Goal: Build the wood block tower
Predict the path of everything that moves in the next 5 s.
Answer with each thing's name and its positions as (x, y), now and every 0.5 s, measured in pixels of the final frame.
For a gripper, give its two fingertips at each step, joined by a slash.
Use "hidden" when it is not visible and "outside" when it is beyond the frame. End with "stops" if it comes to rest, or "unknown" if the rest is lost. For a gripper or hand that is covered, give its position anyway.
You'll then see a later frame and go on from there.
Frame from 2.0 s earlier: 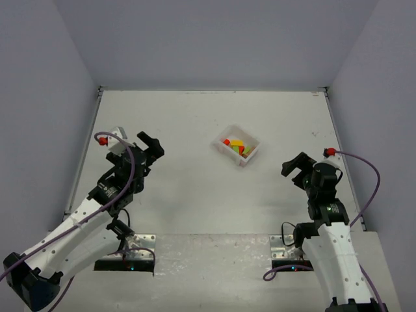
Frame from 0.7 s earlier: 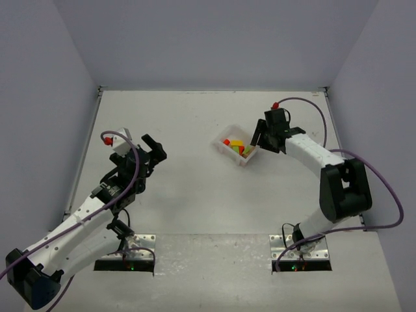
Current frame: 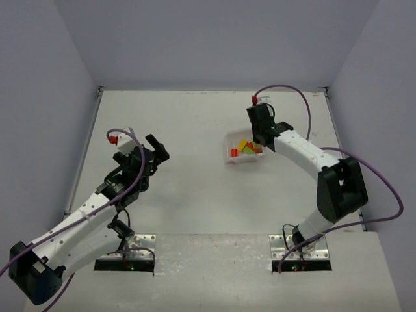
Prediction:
translucent white plastic bin: (244, 146) (241, 129) (236, 124) (224, 129) (219, 132) (221, 130) (241, 114) (255, 102) (252, 106) (267, 118) (271, 122)
red arch block: (251, 147) (243, 130) hidden (222, 138) (205, 151) (193, 161) stops
natural wood arch block: (258, 148) hidden (197, 181) (188, 189) stops
yellow rectangular block: (242, 145) (244, 137) hidden (225, 143) (219, 154) (215, 163) stops
small red block: (234, 153) (239, 140) hidden hidden hidden (216, 155) stops
green rectangular block: (248, 151) hidden hidden hidden hidden (205, 189) stops
green rounded block: (255, 144) (241, 126) (245, 131) (228, 133) hidden hidden hidden (204, 153) stops
robot's left gripper: (140, 155)/(162, 145) (147, 158)/(168, 149) (153, 167)/(174, 160) (157, 180)/(177, 173) (151, 186)/(171, 178) (152, 184)/(172, 176) (155, 174)/(175, 166) (154, 168)/(175, 161) stops
robot's right gripper: (262, 136)/(263, 136) (247, 110)/(248, 109) (236, 115)/(236, 114) (212, 123)/(212, 122) (206, 128)/(206, 128) (210, 122)/(210, 121) (276, 87)/(276, 87) (248, 98)/(249, 97) (272, 103)/(272, 104) (290, 119)/(291, 120) (289, 123)/(295, 129)

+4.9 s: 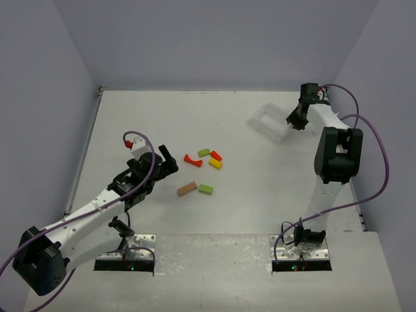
red arch block: (193, 161) (193, 161) (193, 161) (193, 161) (193, 161) (193, 162) (199, 160) (204, 151) (204, 156) (224, 168) (242, 181)
robot's left gripper: (154, 168)/(174, 160) (155, 168)/(176, 161) (163, 158)/(183, 151) (172, 158)/(190, 149) (179, 161)/(190, 155) (184, 159)/(187, 157) (190, 157)/(193, 155) (197, 152)/(199, 150) (194, 155)/(196, 152) (189, 162)/(201, 146) (168, 159)/(183, 145)
robot's right gripper: (291, 123)/(294, 126) (281, 113)/(295, 128) (249, 123)/(269, 130) (260, 163)/(281, 167) (262, 169)/(283, 175) (261, 170)/(281, 175) (237, 177)/(254, 173) (206, 176)/(222, 166) (199, 151)/(205, 149) (204, 151)/(209, 150) (239, 179)/(244, 178)

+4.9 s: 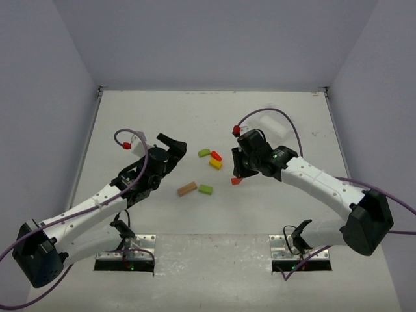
red arch block: (240, 177) (252, 203) (248, 195) (244, 189) stops
robot's left gripper: (171, 159)/(185, 144) (157, 156)/(174, 144) (156, 157)/(174, 145) (154, 156)/(173, 144) (170, 162)/(192, 162) (185, 181)/(204, 190) (180, 187)/(196, 194) (185, 189)/(189, 190) (216, 181)/(220, 182) (230, 196)/(234, 196) (233, 196)/(238, 195)
robot's right gripper: (235, 173)/(239, 172) (248, 200)/(253, 199) (244, 191)/(249, 190) (236, 184)/(248, 179) (228, 173)/(248, 167) (228, 188)/(245, 183) (227, 188)/(244, 181) (228, 186)/(245, 180) (243, 174)/(264, 174) (255, 172)/(277, 175) (256, 172)/(278, 175)

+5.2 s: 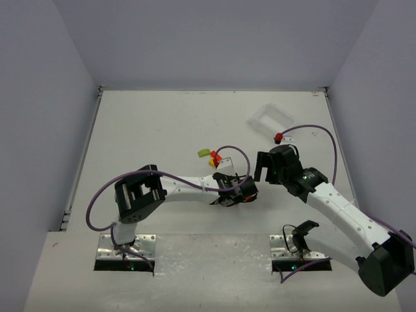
robot's left gripper: (233, 197)/(238, 196) (233, 197)/(241, 195) (241, 195)/(247, 194) (226, 194)/(240, 190) (197, 160)/(219, 154) (182, 156)/(204, 150) (177, 158)/(199, 151) (174, 158)/(196, 151) (174, 158)/(196, 152) (167, 157)/(189, 149) (158, 160)/(179, 151)
robot's right gripper: (256, 172)/(278, 176) (256, 174)/(278, 177) (255, 175)/(278, 178) (255, 177)/(278, 179) (261, 203)/(284, 205) (252, 214)/(274, 212) (246, 206)/(267, 204) (245, 205)/(267, 202) (246, 199)/(268, 196) (229, 179)/(250, 171) (207, 172)/(223, 162)

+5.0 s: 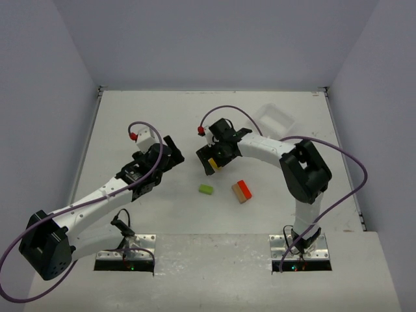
yellow rectangular block: (215, 163) (215, 163) (214, 164) (216, 163) (229, 166) (241, 183) (240, 187) stops
robot's right gripper: (207, 173)/(223, 163) (208, 174)/(221, 166) (213, 168)/(216, 166) (214, 162)/(215, 159) (239, 172)/(237, 167) (247, 189)/(245, 185) (243, 188)/(241, 184) (244, 189)/(242, 185) (244, 190)/(242, 186) stops

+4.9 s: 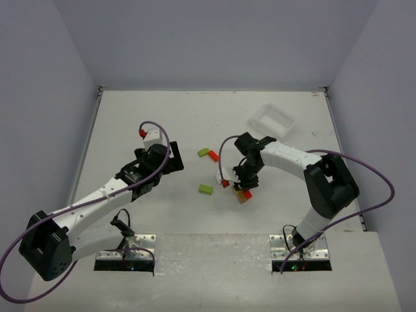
robot's left gripper: (156, 161)/(179, 158) (157, 162)/(179, 159) (155, 160)/(178, 155) (162, 144)/(184, 139) (165, 147)/(188, 144) (162, 147)/(184, 144) (157, 146)/(180, 142) stops
robot's right gripper: (244, 192)/(240, 185) (245, 193)/(239, 180) (249, 191)/(240, 169) (236, 160)/(248, 138) (249, 197)/(270, 191) (246, 205)/(266, 199) stops

